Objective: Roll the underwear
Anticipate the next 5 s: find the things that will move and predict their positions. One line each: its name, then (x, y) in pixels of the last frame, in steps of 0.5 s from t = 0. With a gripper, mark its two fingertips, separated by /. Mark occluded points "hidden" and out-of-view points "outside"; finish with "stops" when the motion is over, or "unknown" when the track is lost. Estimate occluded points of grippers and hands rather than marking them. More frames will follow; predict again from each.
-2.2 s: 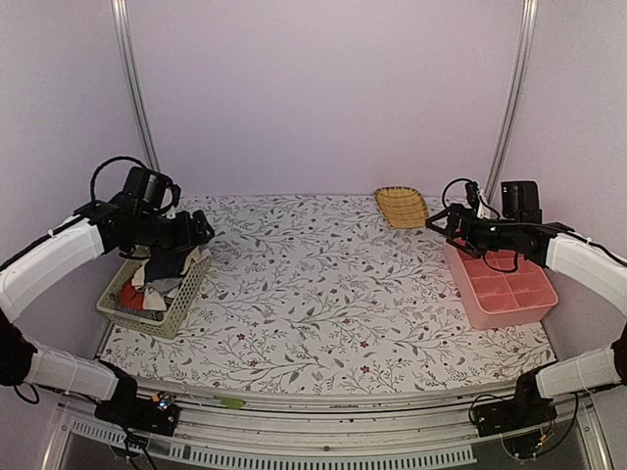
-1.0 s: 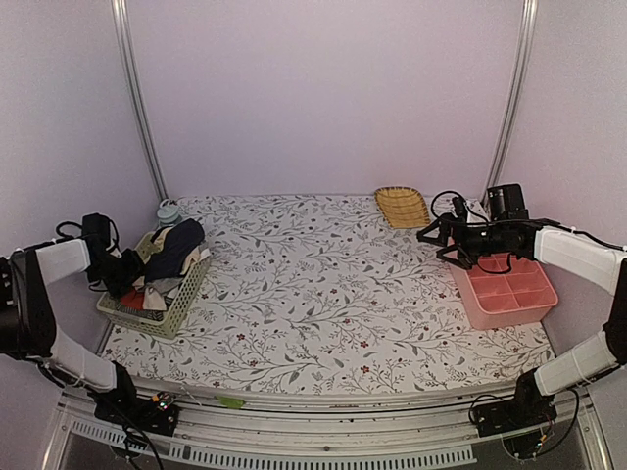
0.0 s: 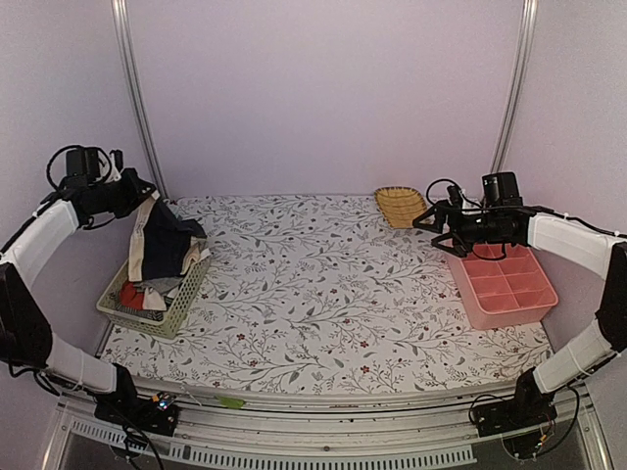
navy underwear with cream waistband: (162, 241) (232, 263) (302, 285) (373, 307) (379, 309) (379, 309) (304, 316) (345, 356) (347, 357) (347, 357) (345, 352)
robot's left gripper: (153, 188)/(153, 188) (243, 114)/(243, 112) (222, 196)/(243, 179) (225, 225)/(249, 214) (223, 230)/(248, 219) (219, 237)/(245, 228) (211, 234)/(237, 224) (212, 237)/(238, 230) (266, 299)/(278, 316) (352, 347)/(350, 369) (348, 362)/(348, 363)
robot's right gripper: (415, 223)/(433, 242) (416, 220)/(433, 239) (418, 230)/(436, 249) (361, 287)/(379, 288) (328, 334)/(342, 325) (337, 334)/(337, 334) (286, 257)/(287, 256) (393, 298)/(419, 296) (378, 301)/(394, 301) (386, 296)/(402, 301) (398, 291)/(414, 298)

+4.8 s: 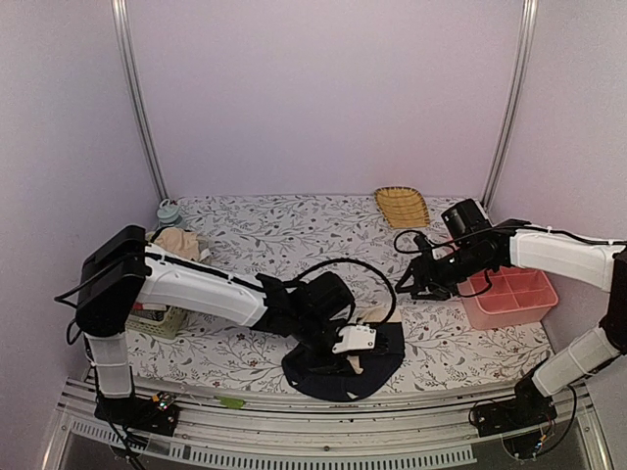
navy underwear with cream waistband: (347, 357) (342, 346) (319, 326) (318, 326) (326, 330) (338, 336) (340, 334) (330, 327) (330, 341) stops
robot's left gripper: (356, 356)/(353, 375) (324, 289)/(325, 290) (265, 249)/(288, 266) (246, 256)/(277, 272) (244, 286)/(273, 303) (287, 348)/(295, 356) (283, 303)/(290, 308) (270, 281)/(283, 292) (267, 299)/(279, 309) (290, 279)/(302, 287) (294, 278)/(305, 287)
robot's right gripper: (396, 289)/(411, 296) (400, 292)/(414, 299) (392, 297)/(403, 302) (342, 299)/(349, 300) (376, 336)/(379, 336) (379, 314)/(385, 316) (383, 311)/(389, 314) (353, 333)/(359, 334) (349, 375)/(354, 375) (364, 272)/(373, 274) (366, 287)/(376, 287)

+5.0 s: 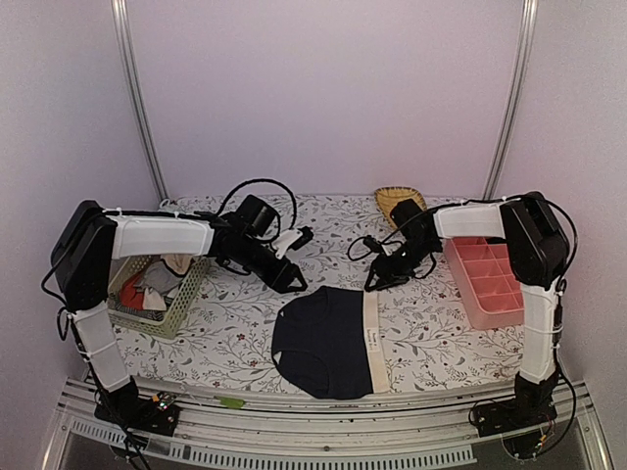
navy underwear with cream waistband: (331, 343) (331, 343) (331, 343) (331, 340) (332, 329) (331, 317) (331, 322) (333, 335) (336, 343) stops
robot's left gripper: (293, 279)/(304, 287) (293, 287)/(304, 295) (299, 287)/(308, 293) (309, 294)/(313, 299) (307, 290)/(308, 290) (310, 266)/(310, 266) (310, 287)/(311, 287) (311, 316)/(311, 316) (312, 341)/(312, 341) (304, 339)/(308, 351) (302, 328)/(310, 340)
robot's right gripper: (366, 289)/(377, 288) (366, 294)/(370, 293) (369, 294)/(369, 294) (368, 288)/(368, 288) (364, 270)/(365, 270) (365, 258)/(366, 258) (374, 280)/(374, 279) (383, 299)/(383, 299) (387, 324)/(387, 324) (382, 324)/(390, 323) (370, 313)/(383, 316)

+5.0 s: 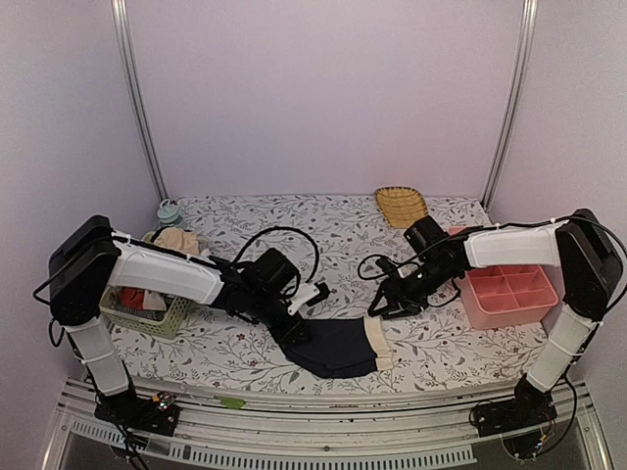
navy underwear with cream waistband: (336, 346) (336, 346) (331, 340) (333, 339) (336, 340) (337, 341) (320, 335) (313, 332) (310, 340) stops
robot's left gripper: (302, 328)/(310, 340) (300, 329)/(309, 341) (295, 322)/(304, 332) (290, 312)/(299, 323) (317, 336)/(324, 348) (317, 351)/(321, 360) (282, 312)/(291, 324) (281, 315)/(290, 324) (273, 315)/(280, 321) (259, 231)/(283, 256) (282, 304)/(292, 349)
robot's right gripper: (369, 313)/(383, 317) (374, 325)/(375, 325) (371, 328)/(371, 328) (377, 326)/(382, 327) (376, 315)/(379, 316) (366, 339)/(367, 339) (335, 319)/(338, 320) (346, 326)/(350, 328) (340, 356)/(344, 357) (325, 273)/(345, 276) (325, 274)/(337, 281)

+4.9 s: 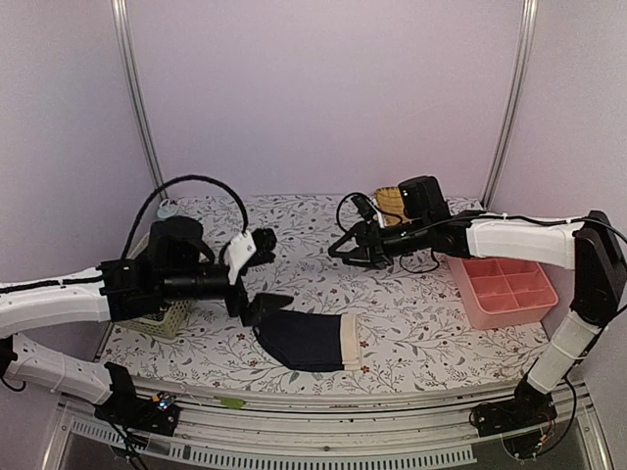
navy underwear with cream waistband: (308, 340) (308, 340) (308, 340) (301, 342) (297, 344) (297, 345) (297, 347) (297, 348) (295, 347) (294, 344) (295, 341)
robot's left gripper: (274, 259)/(292, 300) (290, 359)/(288, 383) (297, 361)/(295, 378) (297, 370)/(297, 370) (286, 372)/(286, 372) (285, 376)/(285, 376) (284, 376)/(284, 377) (283, 377)/(283, 377) (280, 371)/(280, 372) (285, 346)/(285, 346) (285, 333)/(285, 333)
robot's right gripper: (328, 254)/(341, 262) (321, 329)/(328, 331) (330, 345)/(331, 345) (339, 338)/(343, 339) (338, 372)/(343, 357) (340, 390)/(342, 373) (341, 391)/(342, 385) (341, 385)/(341, 385) (342, 375)/(342, 375) (349, 364)/(349, 363) (340, 346)/(340, 345)

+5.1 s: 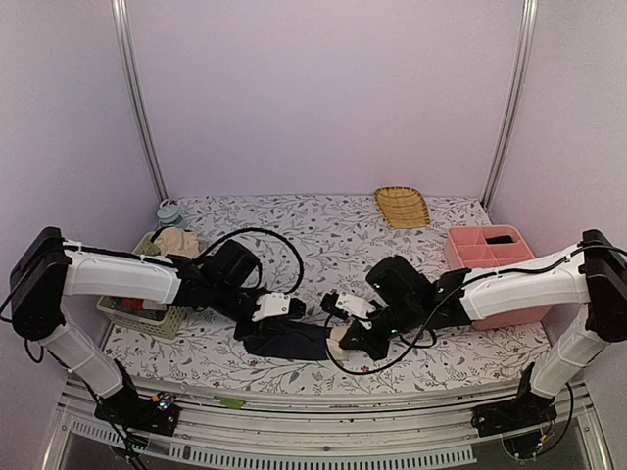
robot's left gripper: (284, 331)/(284, 331) (287, 324)/(287, 324) (290, 319)/(290, 319) (291, 323)/(291, 323) (290, 344)/(290, 344) (298, 330)/(298, 331) (297, 332)/(297, 332) (296, 330)/(296, 332) (280, 293)/(284, 308) (274, 333)/(278, 342) (265, 352)/(270, 357)
robot's right gripper: (342, 344)/(342, 344) (341, 332)/(341, 332) (348, 336)/(348, 336) (352, 334)/(352, 334) (358, 331)/(359, 330) (344, 312)/(348, 311) (337, 323)/(341, 324) (333, 346)/(337, 346) (333, 344)/(337, 344) (331, 305)/(336, 305) (343, 331)/(345, 331)

